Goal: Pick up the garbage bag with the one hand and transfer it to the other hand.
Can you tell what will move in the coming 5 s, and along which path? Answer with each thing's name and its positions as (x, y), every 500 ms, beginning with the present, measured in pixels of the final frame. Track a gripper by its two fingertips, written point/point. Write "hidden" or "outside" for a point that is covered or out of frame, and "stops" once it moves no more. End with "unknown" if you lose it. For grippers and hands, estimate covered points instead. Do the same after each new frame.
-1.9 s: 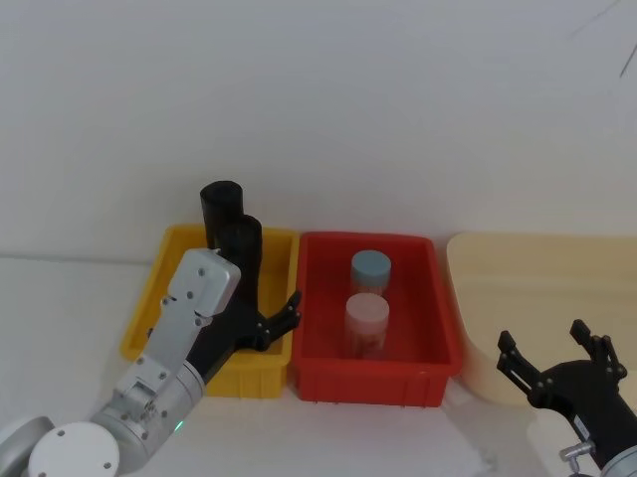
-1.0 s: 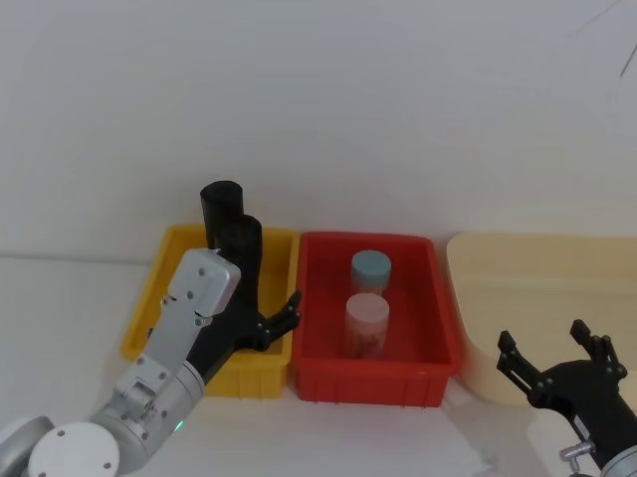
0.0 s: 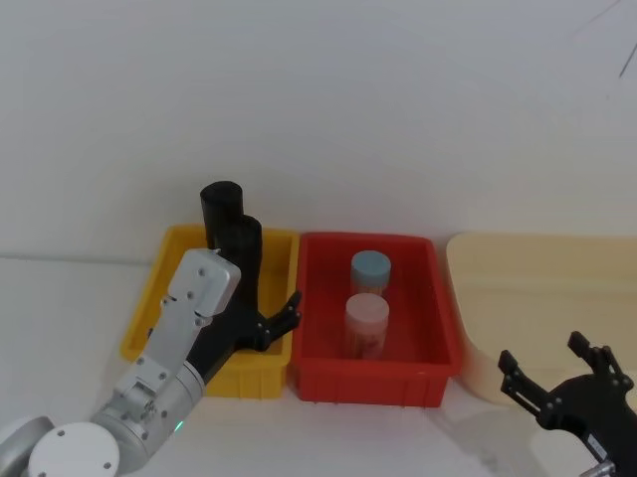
pink-lidded toothpick jar: (366, 326) (366, 326) (366, 326) (366, 326) (366, 326) (368, 323) (370, 320) (371, 316) (374, 312) (375, 310) (407, 260)
robot's right gripper: (503, 356)/(570, 336) (458, 365)/(520, 332) (409, 363)/(465, 322) (393, 349)/(446, 311) (370, 341)/(420, 302) (356, 336)/(404, 296) (354, 327)/(402, 289) (353, 325)/(400, 289) (357, 320)/(392, 292) (359, 317)/(390, 293) (377, 271)/(412, 248)

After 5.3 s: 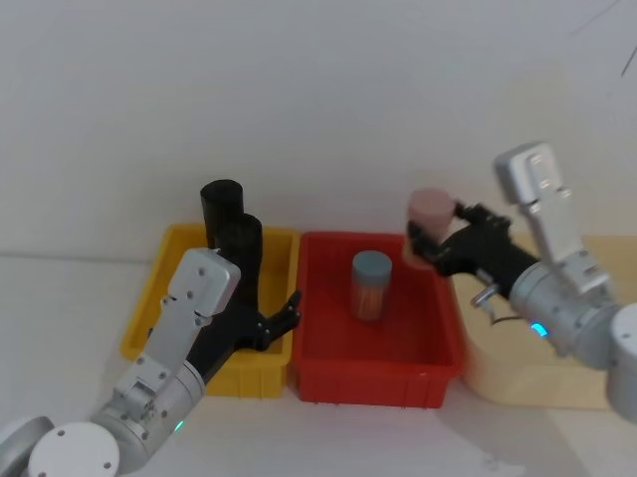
pink-lidded toothpick jar: (427, 229) (512, 224) (556, 259) (589, 322) (607, 353) stops
robot's left gripper: (242, 254)/(301, 290) (241, 254)/(301, 290) (242, 254)/(301, 290) (242, 254)/(301, 290) (242, 254)/(301, 290) (251, 247)/(310, 285) (248, 245)/(308, 283) (207, 246)/(268, 282) (182, 238)/(242, 271) (195, 239)/(250, 269) (225, 241)/(275, 271)
robot's right gripper: (409, 228)/(447, 207) (497, 213)/(539, 197) (544, 256)/(587, 242) (540, 275)/(600, 255) (540, 280)/(602, 259) stops

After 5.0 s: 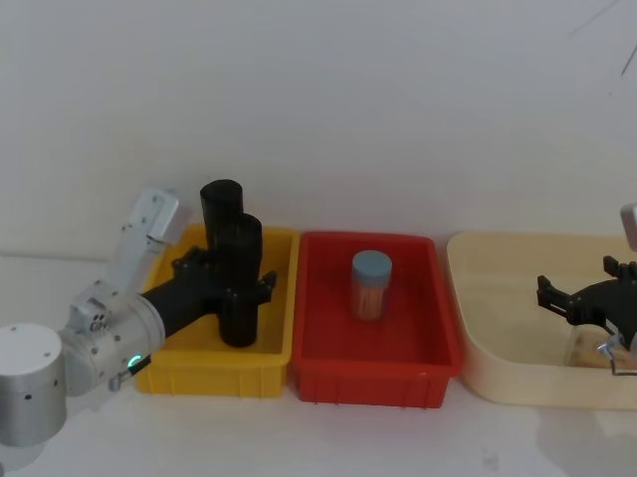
black garbage bag roll: (239, 280) (247, 281) (257, 282) (258, 268) (264, 246) (288, 217) (337, 203) (389, 215) (418, 227) (426, 229) (429, 229)
robot's left gripper: (225, 241)/(275, 271) (248, 245)/(289, 271) (260, 249)/(287, 267) (263, 241)/(288, 259) (266, 215)/(291, 235) (288, 184)/(314, 201) (340, 163)/(365, 177) (401, 183)/(423, 195) (430, 192)/(451, 206) (437, 194)/(458, 207) (440, 194)/(460, 208)
robot's right gripper: (540, 282)/(602, 261) (540, 282)/(602, 261) (540, 282)/(602, 261) (540, 282)/(602, 261) (540, 282)/(602, 261) (540, 282)/(602, 261) (540, 282)/(602, 261) (540, 282)/(602, 261) (540, 281)/(601, 261) (536, 281)/(597, 260) (527, 286)/(584, 262)

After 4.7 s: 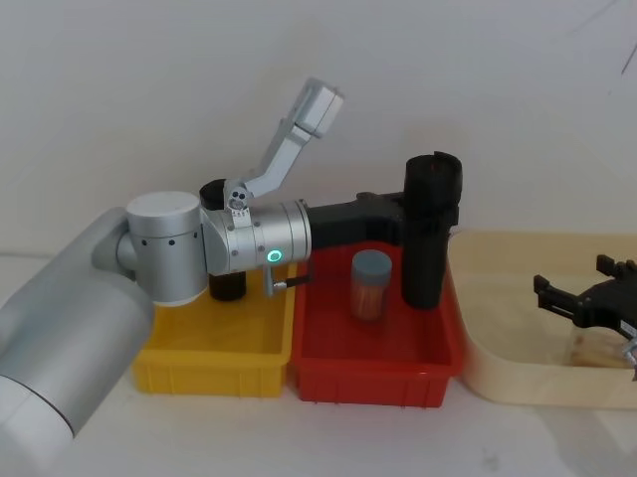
black garbage bag roll: (428, 229) (429, 229) (430, 230) (430, 230) (430, 230) (430, 230) (430, 230) (429, 230) (432, 229) (458, 224) (502, 225)
robot's right gripper: (536, 282)/(595, 260) (512, 291)/(568, 264) (471, 294)/(521, 264) (442, 292)/(490, 261) (421, 282)/(467, 251) (400, 283)/(443, 252) (384, 277)/(426, 249) (387, 269)/(412, 253) (390, 266)/(411, 253) (412, 258)/(434, 247) (467, 254)/(491, 245)

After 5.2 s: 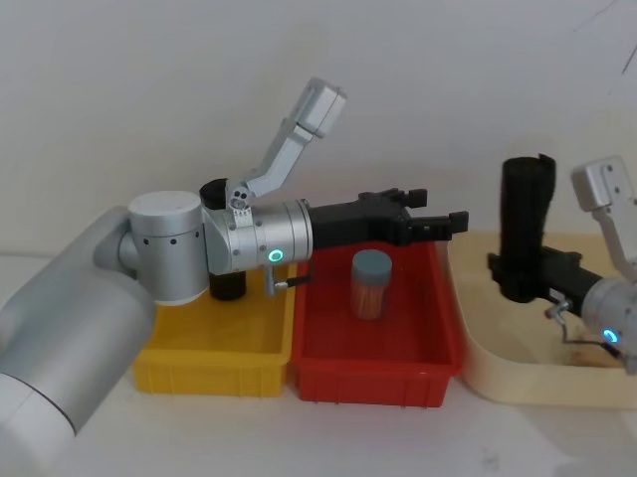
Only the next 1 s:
black garbage bag roll: (524, 227) (521, 260) (519, 294)
robot's right gripper: (492, 259)/(517, 250) (525, 276)/(558, 265) (527, 284)/(582, 264)

